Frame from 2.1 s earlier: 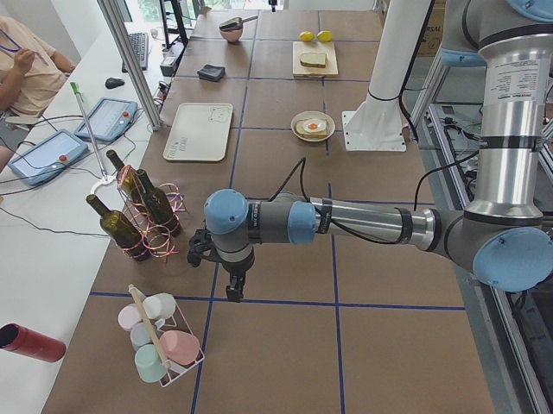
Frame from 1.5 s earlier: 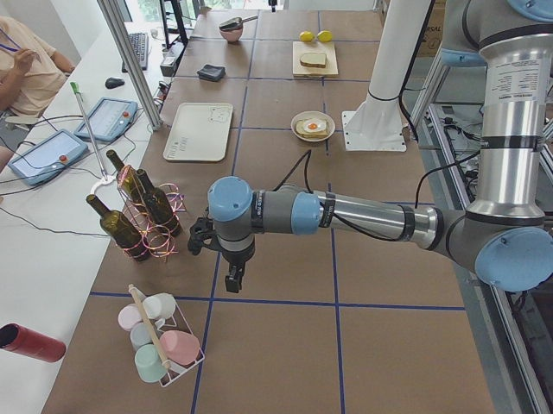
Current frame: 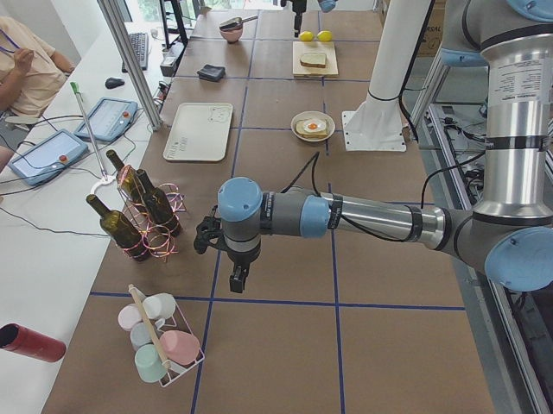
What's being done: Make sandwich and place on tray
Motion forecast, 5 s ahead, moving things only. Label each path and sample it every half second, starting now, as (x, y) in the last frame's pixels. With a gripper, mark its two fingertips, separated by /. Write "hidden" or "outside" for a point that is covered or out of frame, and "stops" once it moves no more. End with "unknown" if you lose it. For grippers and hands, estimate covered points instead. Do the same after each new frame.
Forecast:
top bread slice: (313, 59) (313, 59) (313, 59) (313, 59) (313, 59) (313, 59) (313, 59) (313, 59) (314, 59) (314, 78) (314, 98)
robot's right gripper: (295, 39)/(297, 36) (302, 51)/(303, 47) (306, 55)/(308, 50) (310, 55)/(311, 51) (312, 57)/(313, 54) (312, 58)/(313, 55) (313, 57)/(313, 57) (314, 56)/(314, 56) (314, 54)/(314, 54) (304, 67)/(304, 67) (306, 95)/(307, 95)

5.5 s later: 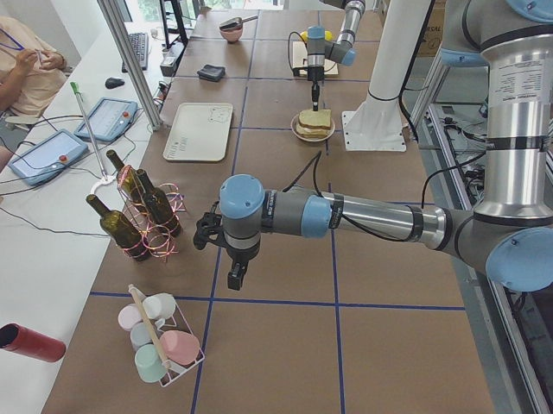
robot's left gripper: (238, 285)/(249, 254) (238, 285)/(249, 254) (238, 285)/(249, 255) (238, 285)/(249, 255) (241, 272)/(251, 242) (253, 244)/(263, 217) (270, 206)/(277, 182) (293, 173)/(294, 152) (313, 151)/(310, 136) (317, 146)/(315, 135) (318, 145)/(316, 136)
robot's right gripper: (314, 112)/(314, 112) (314, 114)/(314, 114) (312, 115)/(312, 115) (310, 116)/(311, 116) (308, 107)/(310, 106) (302, 81)/(305, 81) (291, 55)/(296, 54) stops

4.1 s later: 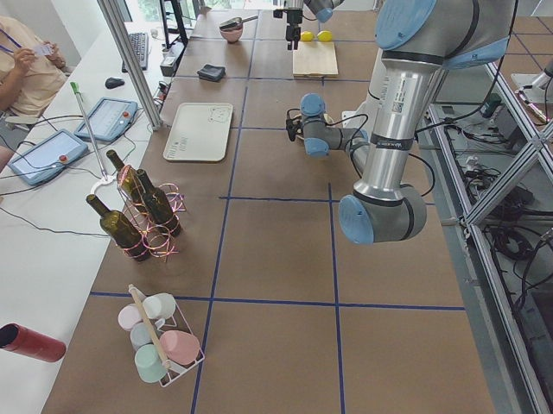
top bread slice: (312, 121) (312, 121) (312, 121) (312, 121) (306, 115) (292, 100) (274, 91) (245, 102) (217, 112) (200, 119) (200, 120)
round white plate: (313, 127) (313, 127) (313, 127) (313, 127) (307, 121) (292, 106) (275, 96) (247, 107) (219, 117) (203, 124) (202, 125)
bread slice with fried egg: (312, 128) (312, 128) (312, 128) (312, 128) (306, 121) (292, 106) (275, 96) (247, 107) (218, 118) (202, 125) (202, 126)
robot's left gripper: (315, 148)/(312, 134) (317, 146)/(315, 136) (318, 145)/(316, 136) (317, 144)/(316, 139) (317, 136)/(317, 136) (311, 121)/(311, 121) (285, 112)/(285, 111) (251, 118)/(251, 117) (225, 126)/(225, 126) (220, 131)/(220, 131) (221, 133)/(219, 130)

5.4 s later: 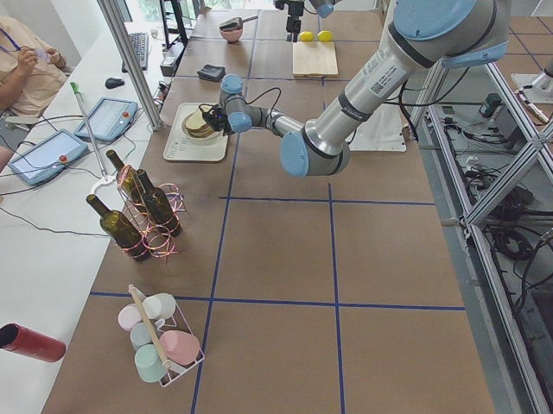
robot's left gripper: (224, 135)/(220, 131) (240, 141)/(236, 135) (244, 179)/(244, 162) (226, 231)/(237, 208) (227, 278)/(240, 250) (247, 288)/(255, 257) (256, 292)/(263, 261) (243, 295)/(251, 264) (240, 292)/(248, 261) (242, 291)/(250, 260) (246, 286)/(251, 255)
robot's right gripper: (288, 44)/(293, 44) (286, 40)/(292, 41) (284, 27)/(288, 28) (280, 22)/(283, 21) (272, 14)/(274, 11) (279, 9)/(278, 3) (286, 5)/outside (284, 5)/outside stops

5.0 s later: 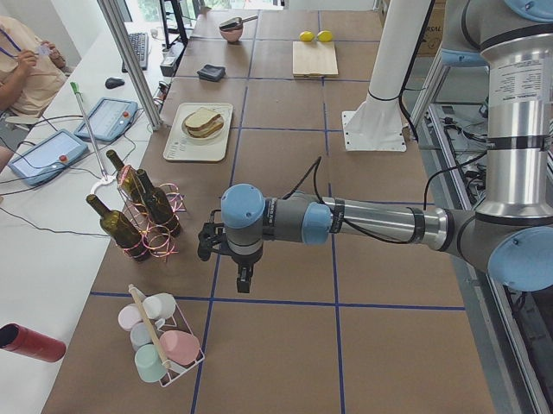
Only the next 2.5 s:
robot's left gripper: (246, 287)/(251, 255) (252, 287)/(257, 256) (255, 287)/(261, 256) (257, 285)/(263, 255) (261, 285)/(268, 255) (262, 295)/(271, 266)

